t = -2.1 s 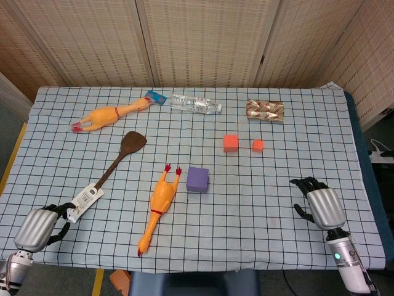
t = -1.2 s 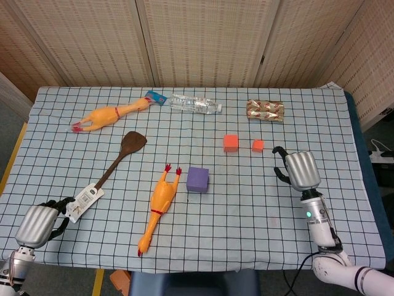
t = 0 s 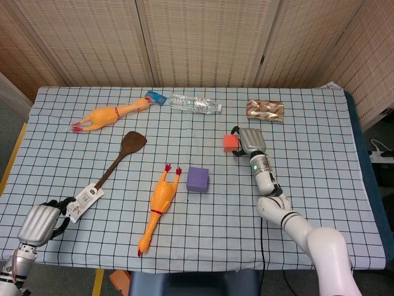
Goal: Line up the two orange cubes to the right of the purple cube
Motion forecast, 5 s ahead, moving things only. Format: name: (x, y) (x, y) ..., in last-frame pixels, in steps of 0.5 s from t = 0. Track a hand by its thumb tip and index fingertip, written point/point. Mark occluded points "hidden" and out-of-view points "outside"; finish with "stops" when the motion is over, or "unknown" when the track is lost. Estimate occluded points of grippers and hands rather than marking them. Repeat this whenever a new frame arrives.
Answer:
larger orange cube: (231, 143) (227, 147) (225, 149) (230, 156) (230, 167) (226, 173) (224, 176) (223, 181) (222, 183) stops
left robot hand: (68, 218)/(76, 200) (70, 219)/(77, 201) (71, 220)/(79, 202) (73, 221)/(81, 204) (75, 222)/(84, 205) (76, 223)/(84, 205) (76, 223)/(84, 205) (75, 223)/(83, 205) (75, 223)/(84, 205) (77, 224)/(86, 207) (79, 226)/(87, 208)
right robot hand: (233, 152)/(232, 133) (228, 153)/(227, 137) (225, 156)/(224, 140) (230, 163)/(229, 147) (230, 175)/(230, 158) (226, 180)/(226, 164) (223, 183)/(223, 167) (223, 189)/(223, 172) (222, 191)/(222, 175) stops

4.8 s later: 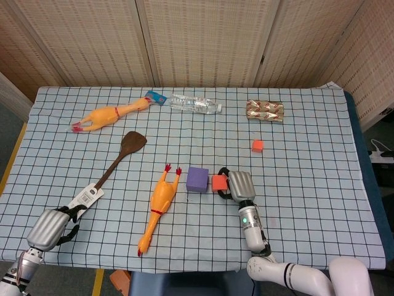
left robot hand: (78, 225)/(87, 208) (79, 226)/(87, 208) (80, 226)/(88, 209) (81, 227)/(90, 210) (81, 228)/(91, 210) stops
right robot hand: (219, 191)/(219, 175) (220, 192)/(221, 175) (227, 195)/(227, 163) (240, 190)/(236, 173) (242, 186)/(236, 180) (240, 184)/(233, 179) (238, 188)/(230, 184) (235, 191)/(227, 186) (232, 189)/(224, 185) (230, 189)/(221, 186) (230, 192)/(221, 189)

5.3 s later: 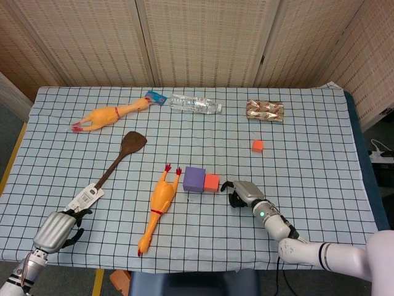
smaller orange cube: (257, 146) (257, 146) (257, 146) (257, 146) (257, 146) (257, 146) (256, 146) (255, 147) (255, 150) (242, 159) (230, 171)
right robot hand: (230, 194)/(221, 191) (249, 174)/(245, 163) (258, 157)/(258, 143) (260, 150)/(261, 135) (259, 151)/(261, 135) (259, 154)/(262, 140) (258, 153)/(260, 141) (257, 153)/(259, 141) (255, 156)/(257, 144) (242, 165)/(244, 154) (231, 177)/(232, 165)

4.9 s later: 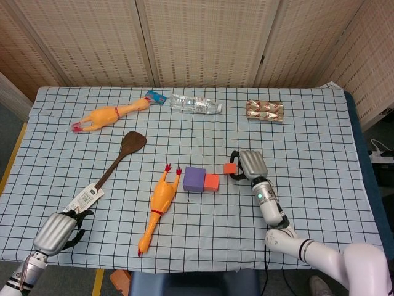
smaller orange cube: (230, 168) (233, 180) (230, 183) (227, 183) (224, 183) stops
right robot hand: (230, 175)/(231, 162) (235, 186)/(236, 174) (231, 188)/(231, 176) (228, 189)/(228, 177) (225, 188)/(225, 176) (224, 189)/(224, 175) (227, 188)/(223, 167) (230, 189)/(226, 169) (234, 183)/(229, 177) (234, 183)/(228, 183) (233, 184)/(227, 184)

